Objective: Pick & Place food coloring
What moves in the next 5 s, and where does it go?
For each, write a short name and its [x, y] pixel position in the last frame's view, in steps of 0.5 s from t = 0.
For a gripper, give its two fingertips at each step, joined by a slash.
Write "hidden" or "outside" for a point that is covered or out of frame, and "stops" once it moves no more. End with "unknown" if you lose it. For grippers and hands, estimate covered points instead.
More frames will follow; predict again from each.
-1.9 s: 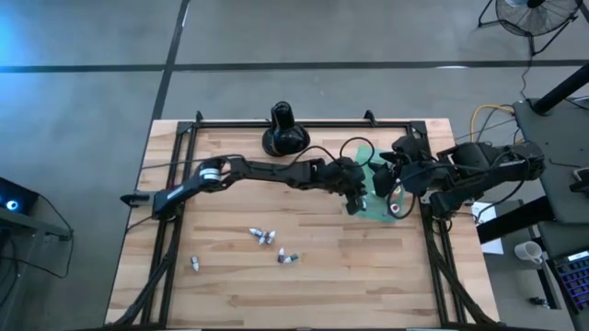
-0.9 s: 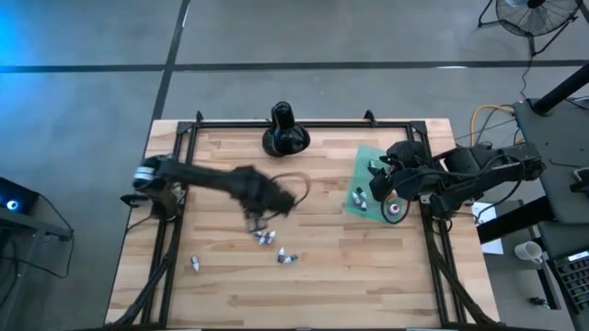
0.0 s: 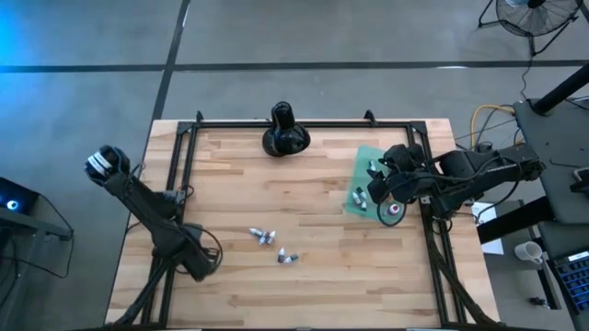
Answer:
robot's left gripper: [187, 259]/[197, 260] [191, 262]/[201, 263] [196, 261]/[200, 261] [235, 217]/[238, 217] [306, 177]/[307, 178] [353, 192]/[354, 194] [366, 189]/[368, 194] [333, 179]/[334, 191] [273, 205]/[270, 216] [260, 228]/[256, 238] [257, 229]/[255, 234]
robot's right gripper: [368, 170]/[378, 161] [368, 170]/[379, 162] [368, 171]/[379, 163] [366, 168]/[377, 160] [365, 163]/[376, 155] [369, 161]/[380, 154] [380, 155]/[391, 149] [382, 156]/[393, 149] [378, 164]/[389, 156] [377, 168]/[388, 160] [377, 168]/[388, 161]

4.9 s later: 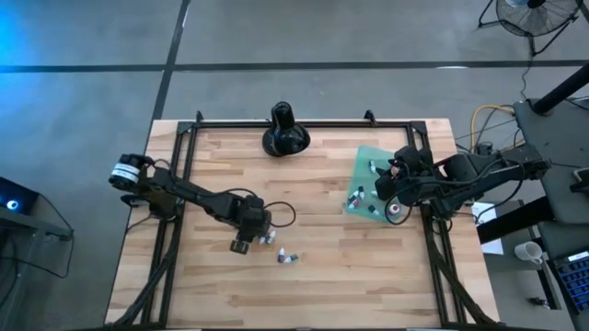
robot's left gripper: [257, 229]/[254, 236] [287, 205]/[287, 207] [361, 186]/[361, 189] [341, 188]/[341, 198] [268, 214]/[267, 223] [259, 232]/[261, 240] [263, 230]/[266, 238] [266, 233]/[262, 242] [271, 233]/[266, 242] [269, 239]/[264, 247] [270, 232]/[269, 234]
robot's right gripper: [377, 168]/[388, 161] [377, 168]/[388, 161] [384, 145]/[396, 138] [387, 152]/[399, 146] [386, 154]/[398, 147] stops

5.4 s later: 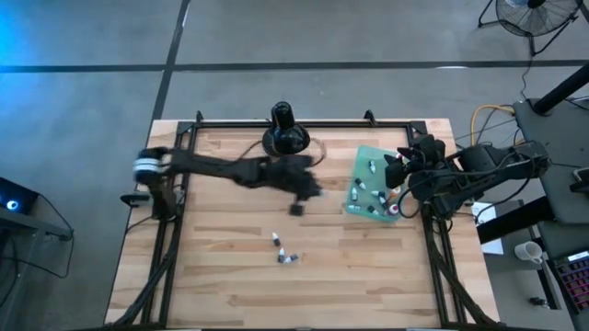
small food coloring bottle: [319, 192] hidden [367, 181] [367, 181] [367, 181] [366, 181] [366, 181] [366, 181] hidden hidden [365, 181]
small food coloring bottle: [276, 240] [276, 240] [276, 240] hidden hidden hidden hidden hidden hidden hidden [362, 197]
small food coloring bottle: [360, 184] hidden [360, 171] [360, 171] [361, 170] [362, 170] hidden hidden hidden hidden [362, 170]
robot's left gripper: [320, 192]/[319, 196] [355, 181]/[355, 188] [325, 182]/[323, 191] [275, 237]/[270, 243] [279, 239]/[273, 245] [281, 237]/[277, 243] [324, 208]/[324, 210] [371, 193]/[370, 197] [364, 192]/[363, 197] [359, 190]/[356, 200] [286, 213]/[287, 222]
robot's right gripper: [385, 155]/[397, 149] [385, 160]/[396, 155] [385, 159]/[396, 153] [384, 161]/[395, 154] [383, 163]/[395, 157] [379, 167]/[391, 160] [381, 159]/[393, 154] [383, 158]/[394, 153] [382, 160]/[393, 155] [381, 160]/[392, 155] [380, 169]/[390, 163]

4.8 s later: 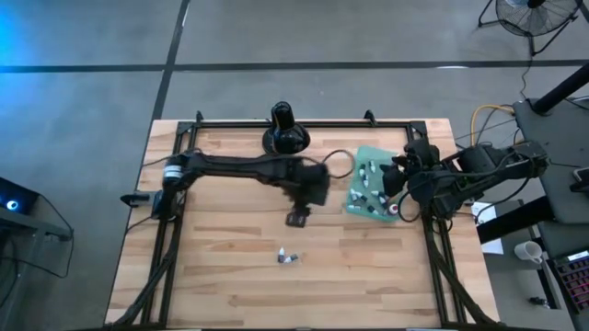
small food coloring bottle: [281, 256] [281, 256] [281, 256] hidden hidden hidden hidden hidden hidden [367, 194] [367, 194]
robot's left gripper: [313, 202]/[310, 212] [276, 235]/[282, 240] [275, 245]/[282, 248] [277, 251]/[285, 255] [278, 251]/[280, 252] [283, 245]/[284, 246] [326, 199]/[327, 200] [367, 193]/[368, 195] [359, 192]/[361, 199] [318, 199]/[317, 208] [279, 248]/[278, 257]
robot's right gripper: [381, 165]/[392, 158] [379, 171]/[390, 164] [379, 171]/[390, 165] [379, 172]/[390, 166] [379, 173]/[390, 166] [379, 174]/[391, 167] [382, 165]/[393, 158] [388, 155]/[399, 149] [388, 157]/[398, 152] [386, 162]/[397, 155] [386, 165]/[397, 158]

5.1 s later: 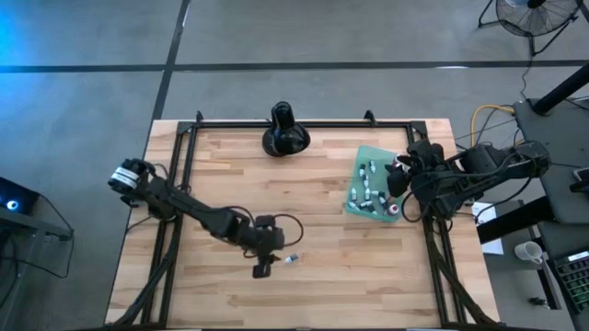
small food coloring bottle: [291, 258] [291, 258] [293, 255] hidden hidden hidden hidden [355, 188] stops
robot's left gripper: [281, 249]/[281, 258] [287, 255]/[288, 264] [292, 249]/[294, 257] [300, 245]/[300, 248] [339, 192]/[339, 196] [370, 175]/[371, 179] [354, 160]/[356, 167] [320, 155]/[323, 161] [296, 186]/[297, 192] [274, 192]/[274, 197] [255, 188]/[255, 192]
robot's right gripper: [386, 166]/[397, 158] [385, 168]/[396, 161] [385, 171]/[395, 164] [384, 171]/[395, 164] [385, 169]/[396, 163] [386, 166]/[397, 160] [387, 168]/[397, 161] [389, 167]/[399, 160] [366, 197]/[369, 185] [369, 205]/[367, 194] [382, 194]/[380, 185]

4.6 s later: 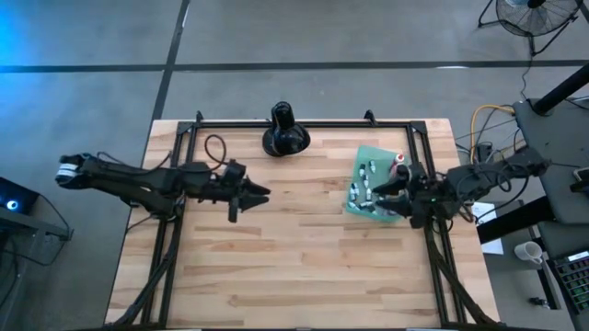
robot's left gripper: [270, 191]/[270, 196] [252, 188]/[252, 193] [246, 194]/[245, 199] [242, 196]/[241, 201] [242, 194]/[241, 199] [242, 194]/[241, 200] [241, 194]/[241, 200] [241, 194]/[241, 200] [241, 194]/[241, 200] [240, 194]/[239, 200] [237, 201]/[236, 207]
robot's right gripper: [373, 203]/[371, 192] [385, 197]/[382, 187] [388, 208]/[382, 195] [389, 203]/[383, 190] [382, 195]/[379, 182] [374, 198]/[373, 186] stops

